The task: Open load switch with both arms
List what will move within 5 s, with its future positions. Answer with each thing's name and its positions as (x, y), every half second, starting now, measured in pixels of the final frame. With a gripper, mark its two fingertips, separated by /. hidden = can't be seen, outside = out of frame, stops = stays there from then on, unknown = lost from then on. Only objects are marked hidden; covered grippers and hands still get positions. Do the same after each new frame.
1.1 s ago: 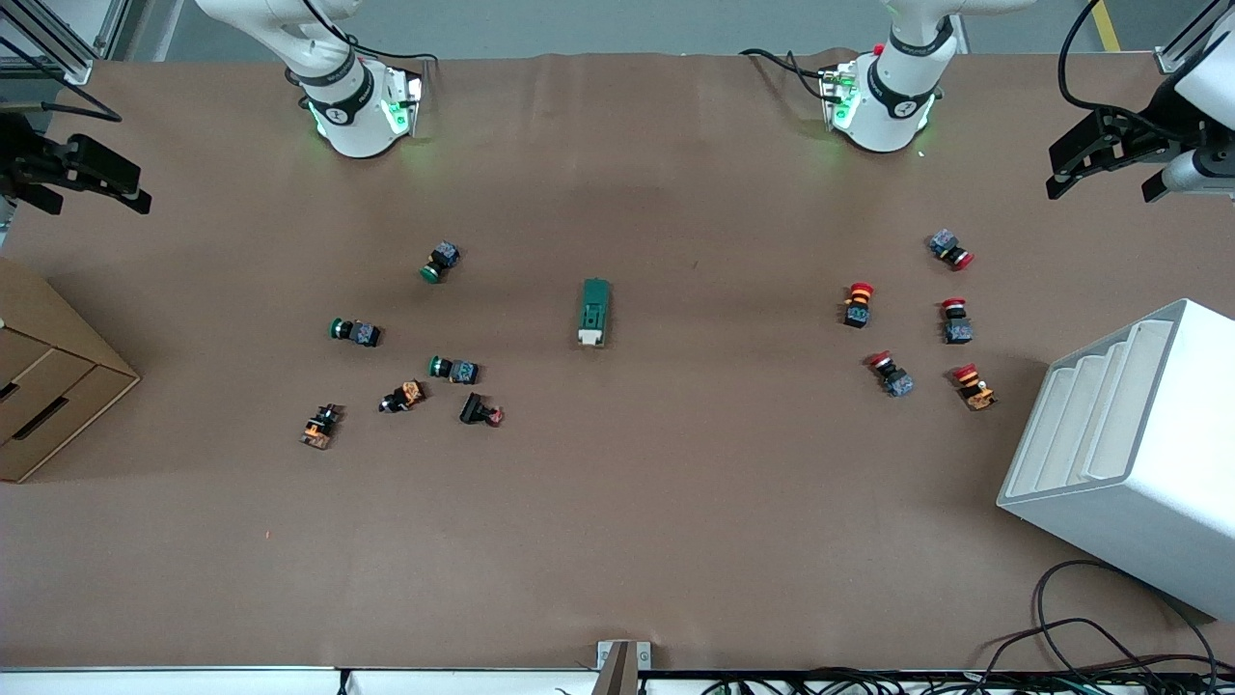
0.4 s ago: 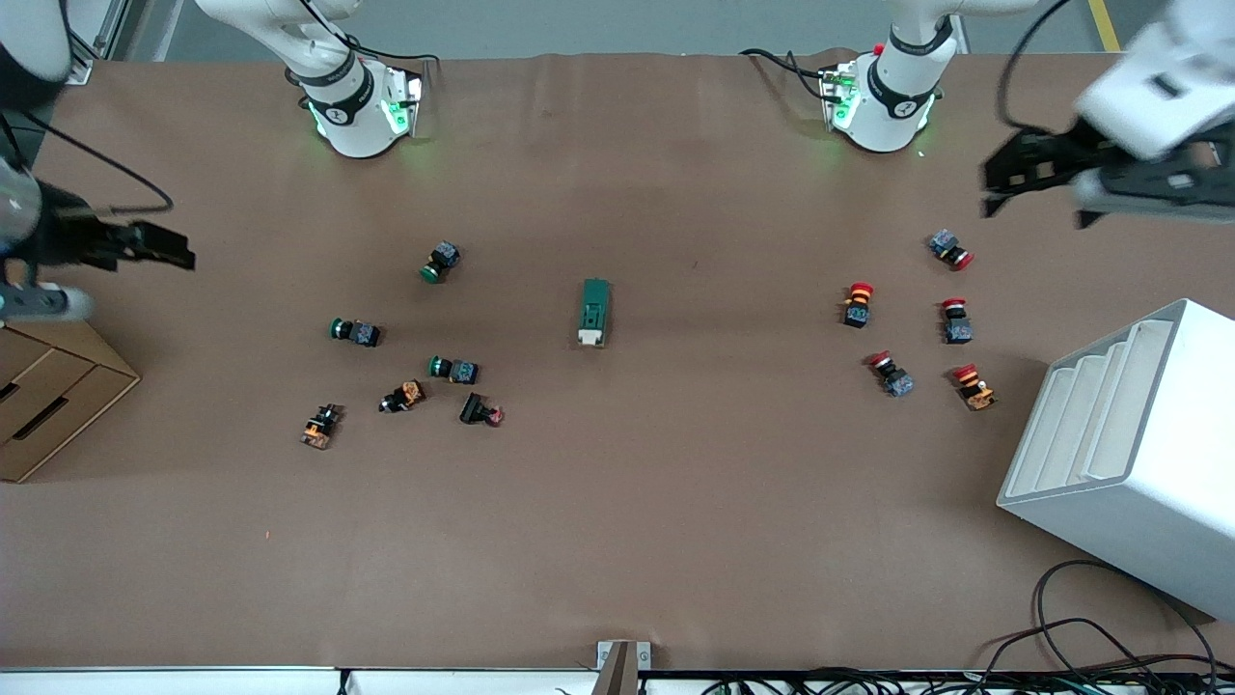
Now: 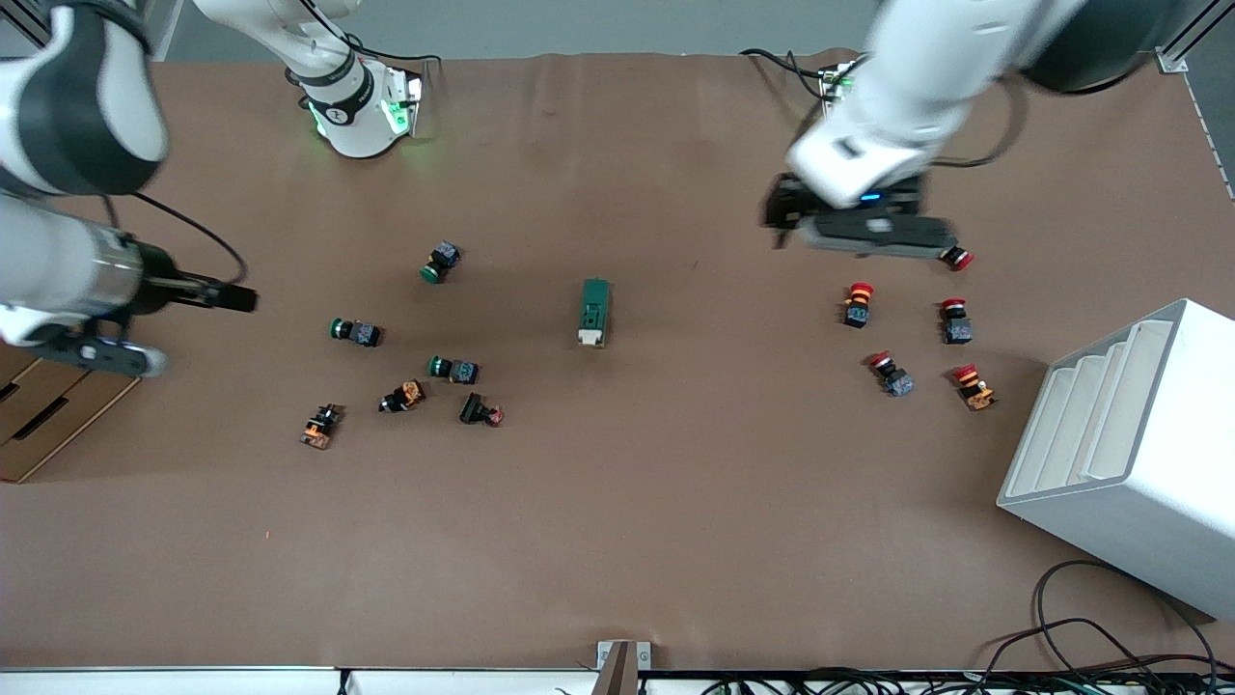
robot's left gripper: (781, 243)/(857, 251) (623, 264)/(685, 262) (578, 263)/(630, 256) (566, 268)/(614, 260) stops
robot's right gripper: (188, 289)/(255, 302) (370, 309)/(418, 347) (487, 315)/(518, 359) (555, 321)/(573, 368) (576, 305)/(593, 351) (577, 294)/(594, 340) (570, 265)/(591, 312) (566, 251)/(587, 297) (573, 241)/(595, 285) (576, 242)/(597, 286) (523, 269)/(559, 308)

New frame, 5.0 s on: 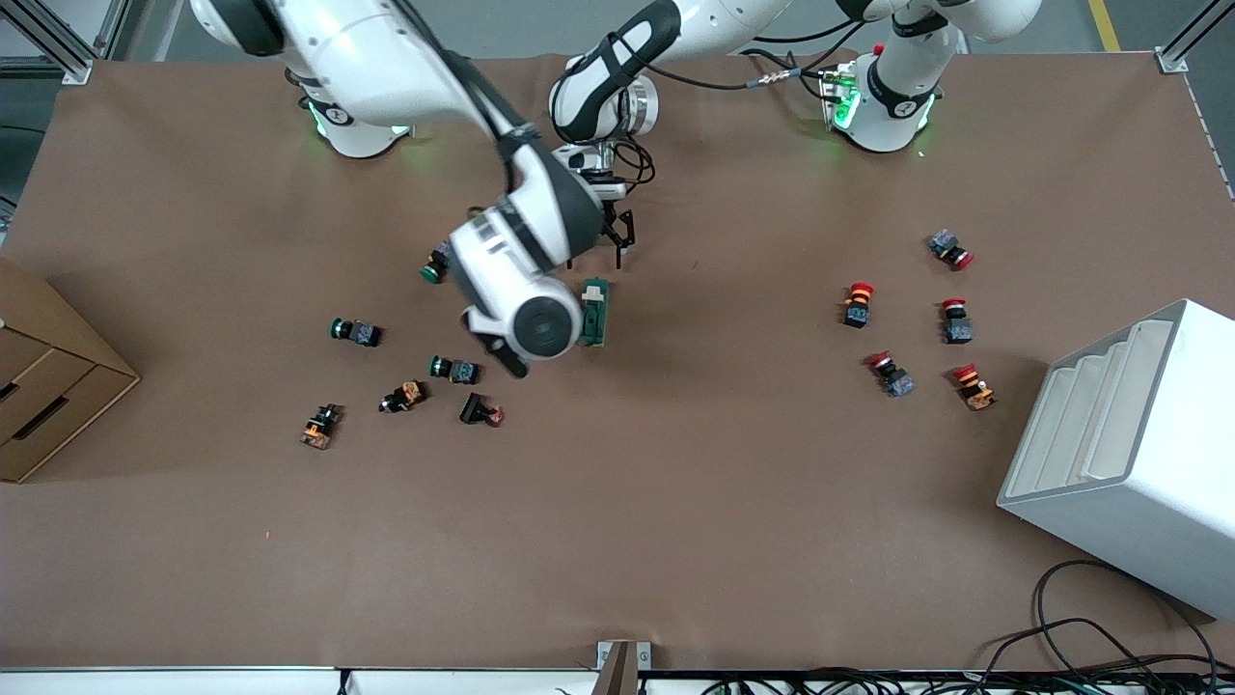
robot's left gripper: (572, 268)/(617, 268) (562, 268)/(609, 263) (566, 284)/(620, 272) (648, 344)/(712, 322) (776, 367)/(851, 350) (934, 300)/(1022, 293) (1035, 251)/(1126, 248) (1088, 218)/(1185, 219) (1069, 204)/(1163, 207) (1033, 197)/(1123, 203) (1033, 198)/(1121, 204)
robot's right gripper: (516, 272)/(554, 311) (357, 334)/(416, 354) (213, 355)/(282, 355) (99, 348)/(173, 340) (59, 320)/(139, 312) (83, 310)/(159, 299) (81, 274)/(159, 261) (72, 229)/(154, 221) (52, 188)/(137, 181) (67, 184)/(149, 177) (65, 184)/(148, 178)

